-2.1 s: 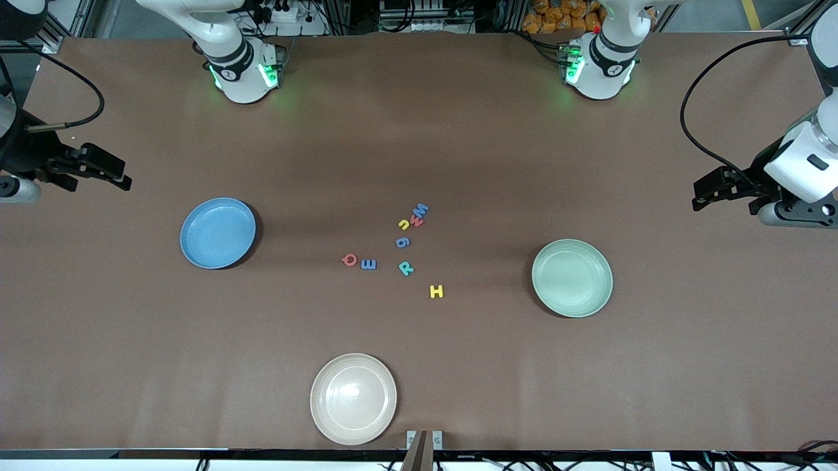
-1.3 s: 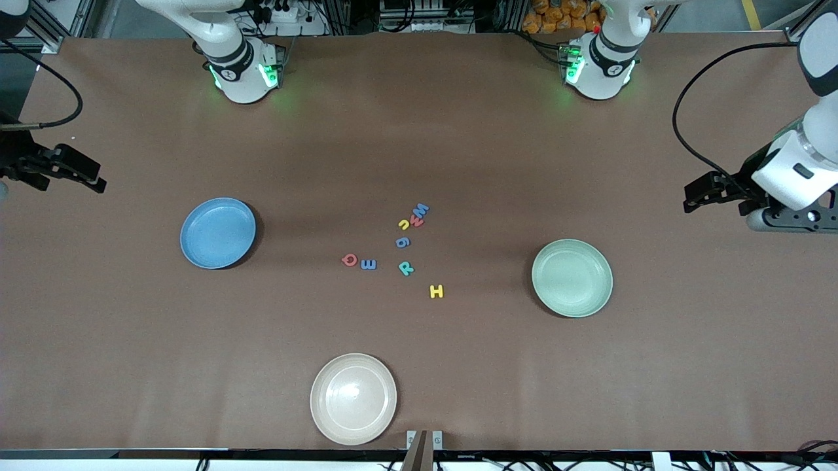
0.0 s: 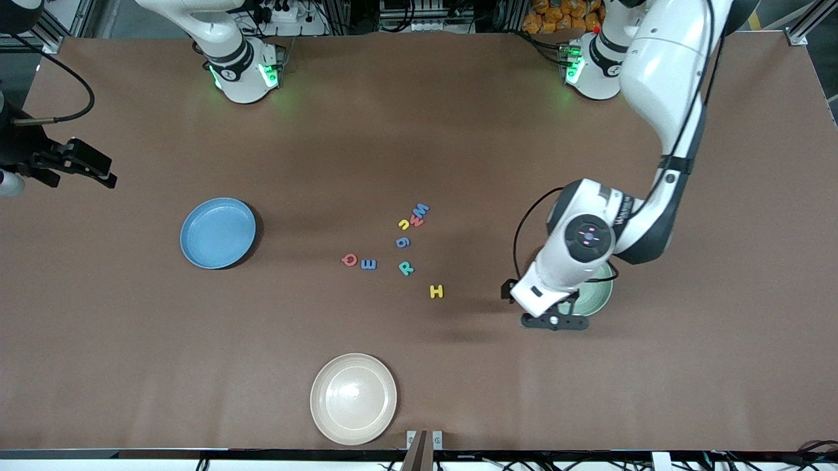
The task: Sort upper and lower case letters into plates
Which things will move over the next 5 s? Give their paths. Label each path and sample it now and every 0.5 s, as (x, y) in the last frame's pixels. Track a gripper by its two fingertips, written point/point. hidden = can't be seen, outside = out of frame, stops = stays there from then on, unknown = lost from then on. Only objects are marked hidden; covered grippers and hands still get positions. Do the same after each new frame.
robot's left gripper: (512, 301)/(551, 303) (473, 305)/(511, 312) (451, 314)/(487, 322) (431, 305)/(467, 307) (425, 300)/(460, 298) (426, 302)/(455, 301) (421, 296)/(441, 295) (423, 296)/(435, 295) (451, 300)/(464, 299) (514, 300)/(527, 298) (548, 268)/(561, 267)
robot's right gripper: (61, 183)/(113, 184) (62, 185)/(114, 186) (63, 189)/(114, 189) (62, 189)/(114, 190) (62, 189)/(114, 190) (63, 189)/(114, 190) (62, 189)/(114, 190) (62, 189)/(114, 190) (63, 190)/(114, 191) (74, 193)/(125, 193) (136, 202)/(187, 196)

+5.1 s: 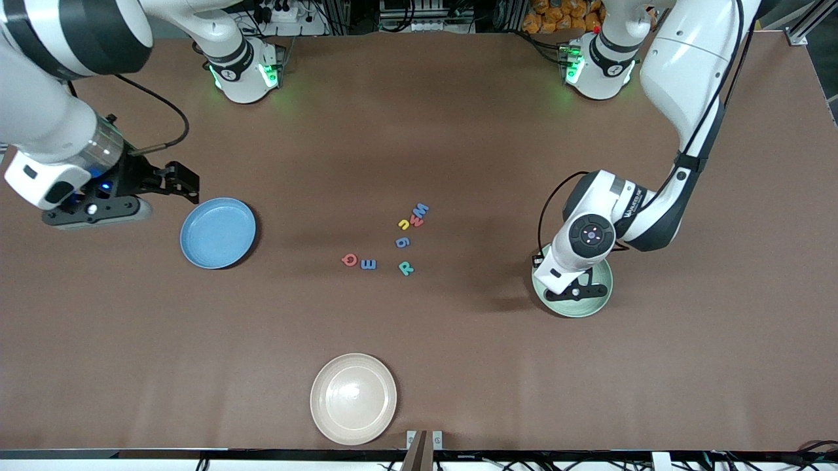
robot's left gripper: (552, 266)/(564, 265) (563, 266)/(580, 264) (555, 272)/(590, 267) (555, 274)/(591, 269) (557, 277)/(592, 271) (559, 278)/(595, 272) (563, 281)/(599, 274) (559, 286)/(595, 279) (542, 285)/(578, 279) (500, 274)/(538, 277) (430, 232)/(464, 245)
robot's right gripper: (147, 207)/(197, 200) (219, 220)/(264, 204) (309, 247)/(338, 216) (347, 268)/(360, 237) (364, 272)/(374, 245) (367, 277)/(374, 252) (369, 278)/(375, 255) (371, 273)/(374, 264) (354, 267)/(358, 258) (238, 235)/(245, 225) (208, 234)/(215, 227)

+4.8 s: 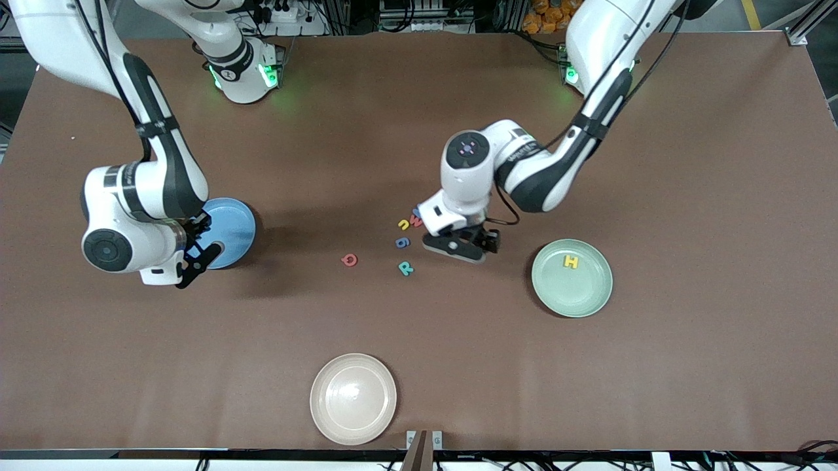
robot's left gripper: (447, 244)/(483, 254) (405, 214)/(433, 232) (402, 196)/(425, 216) (413, 193)/(435, 213) (415, 199)/(436, 217) (413, 205)/(435, 224) (412, 204)/(429, 220) (415, 210)/(423, 217) (429, 209)/(438, 216) (481, 237)/(492, 245) (550, 259)/(562, 267)
robot's right gripper: (199, 234)/(206, 227) (210, 237)/(222, 225) (144, 250)/(178, 222) (100, 241)/(140, 215) (97, 238)/(139, 213) (99, 239)/(144, 216) (100, 238)/(145, 215) (101, 237)/(145, 215) (101, 237)/(145, 215) (139, 235)/(183, 214) (292, 224)/(335, 208)

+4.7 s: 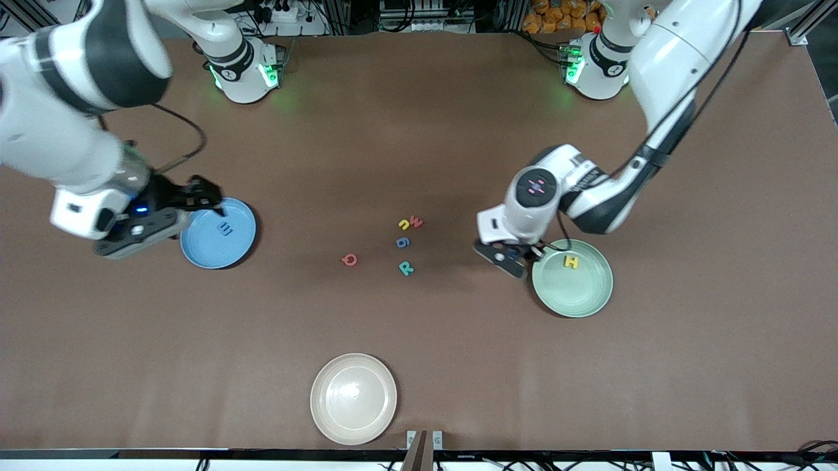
blue lowercase letter g: (402, 242) hidden hidden hidden hidden hidden hidden hidden hidden (232, 245) (232, 245)
robot's left gripper: (509, 249)/(520, 257) (554, 259)/(566, 267) (560, 264)/(572, 272) (546, 264)/(560, 272) (542, 260)/(574, 278) (545, 257)/(577, 275) (545, 256)/(577, 275) (543, 255)/(577, 272) (545, 251)/(581, 267) (485, 241)/(519, 261) (432, 266)/(463, 289)
robot's right gripper: (181, 234)/(225, 213) (333, 223)/(374, 209) (381, 234)/(414, 228) (388, 241)/(417, 236) (390, 243)/(414, 239) (393, 244)/(411, 241) (384, 252)/(398, 250) (303, 247)/(318, 243) (218, 241)/(231, 234) (212, 237)/(225, 230) (184, 244)/(216, 227)

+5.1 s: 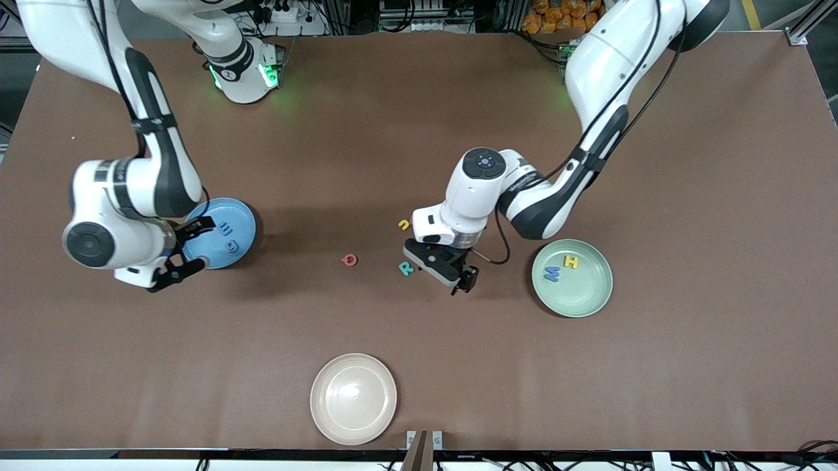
teal letter R: (406, 268) (406, 268) (406, 268) (406, 268) (406, 268) hidden hidden hidden hidden (589, 280) (583, 282)
robot's left gripper: (421, 270)/(451, 292) (401, 269)/(428, 292) (398, 263)/(422, 285) (394, 259)/(416, 279) (395, 264)/(407, 276) (397, 269)/(406, 278) (421, 278)/(432, 286) (507, 289)/(520, 297) (586, 274)/(598, 283) (582, 276)/(597, 288) (584, 273)/(615, 298)
robot's right gripper: (173, 244)/(207, 227) (127, 244)/(166, 230) (118, 241)/(157, 226) (118, 241)/(157, 226) (118, 241)/(157, 225) (119, 241)/(157, 225) (136, 239)/(173, 222) (210, 232)/(245, 211) (323, 231)/(350, 203) (379, 221)/(404, 196) (400, 220)/(421, 201)

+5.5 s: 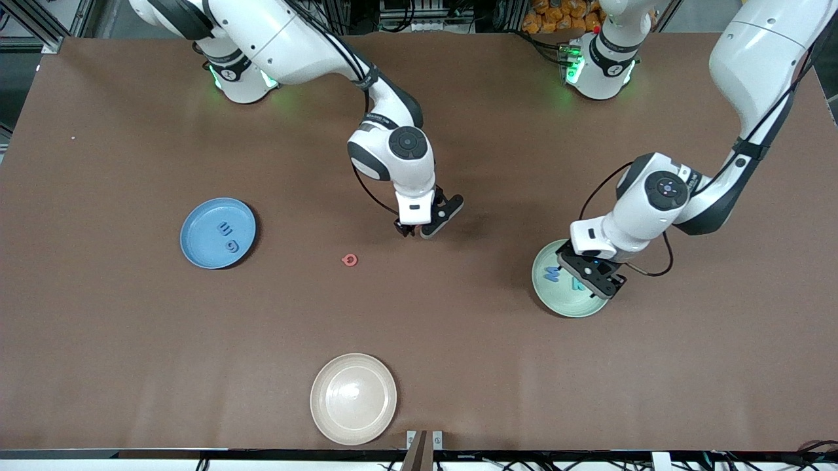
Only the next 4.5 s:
robot's left gripper: (563, 270)/(594, 295) (555, 271)/(585, 297) (556, 273)/(585, 299) (556, 277)/(586, 302) (557, 278)/(587, 303) (557, 280)/(587, 305) (487, 270)/(512, 299) (395, 274)/(419, 301) (348, 256)/(371, 283) (340, 255)/(363, 280)
robot's right gripper: (412, 233)/(430, 215) (411, 235)/(427, 217) (410, 234)/(425, 218) (412, 232)/(424, 219) (415, 226)/(422, 220) (393, 222)/(402, 217) (279, 228)/(290, 223) (205, 228)/(216, 224) (204, 231)/(217, 227) (175, 238)/(208, 227)

